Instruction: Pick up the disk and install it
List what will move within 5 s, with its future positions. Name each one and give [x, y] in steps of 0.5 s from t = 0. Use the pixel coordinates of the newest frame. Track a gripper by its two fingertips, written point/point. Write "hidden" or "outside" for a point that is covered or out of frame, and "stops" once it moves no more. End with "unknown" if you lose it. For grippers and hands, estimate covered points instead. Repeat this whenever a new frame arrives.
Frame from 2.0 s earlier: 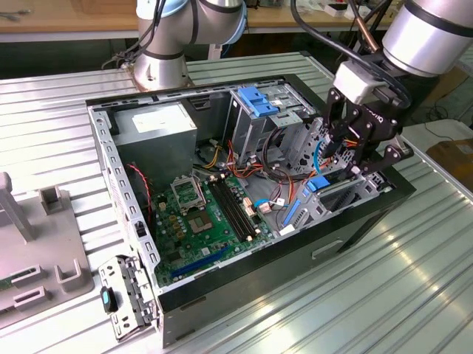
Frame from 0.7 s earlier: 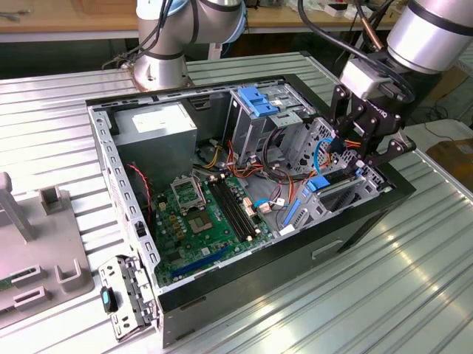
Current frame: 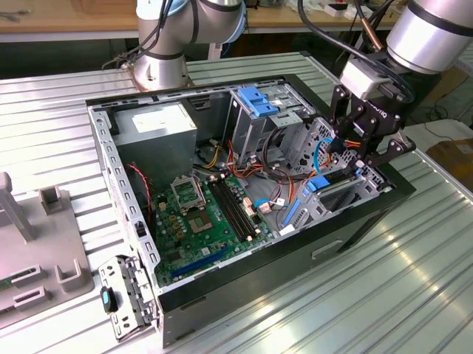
gripper: [334, 150]/[350, 169] [334, 151]/[350, 169] [337, 149]/[353, 167] [340, 144]/[356, 162] [343, 141]/[359, 159] [341, 138]/[357, 155] [340, 140]/[356, 157] [340, 141]/[355, 158] [345, 148]/[349, 153] stops

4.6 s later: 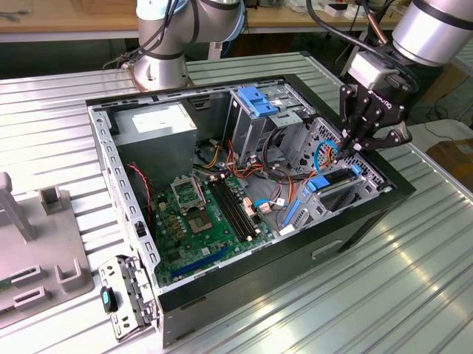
gripper: [346, 150]/[348, 152] [345, 149]/[347, 152] [346, 150]/[348, 153] [343, 154]/[345, 157] [345, 156]/[347, 159] [345, 157]/[347, 159] [344, 156]/[347, 159] [344, 157]/[346, 159] [343, 158]/[345, 161] [342, 162]/[345, 165] [340, 165]/[343, 168]

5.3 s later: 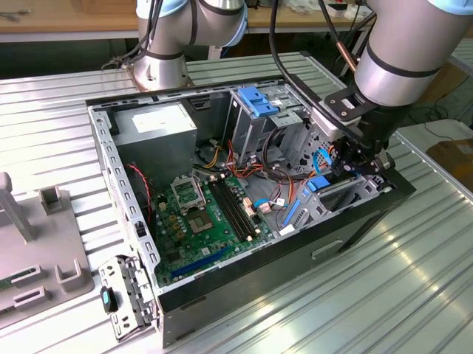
gripper: [340, 165]/[342, 168] [338, 168]/[341, 170] [338, 168]/[341, 170] [336, 165]/[343, 174] [340, 158]/[347, 167] [344, 152]/[351, 161] [346, 148]/[354, 157] [346, 148]/[354, 157] stops

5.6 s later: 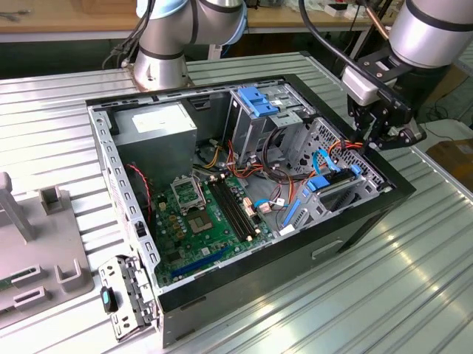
gripper: [355, 141]/[363, 150] [365, 136]/[373, 145] [365, 136]/[373, 145] [356, 140]/[364, 148] [354, 141]/[362, 150] [346, 145]/[354, 154] [341, 146]/[349, 156] stops

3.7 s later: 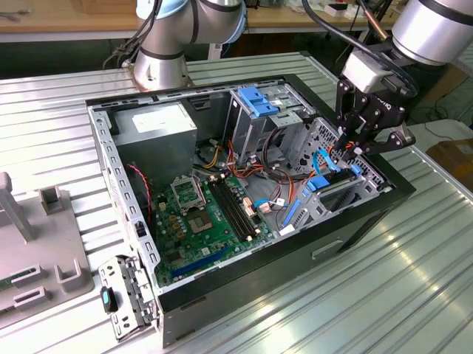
gripper: [341, 147]/[349, 156] [341, 147]/[349, 156] [341, 147]/[349, 156] [341, 147]/[348, 156] [343, 146]/[351, 155] [347, 144]/[355, 153] [354, 141]/[362, 150] [359, 139]/[368, 147] [369, 136]/[377, 144] stops

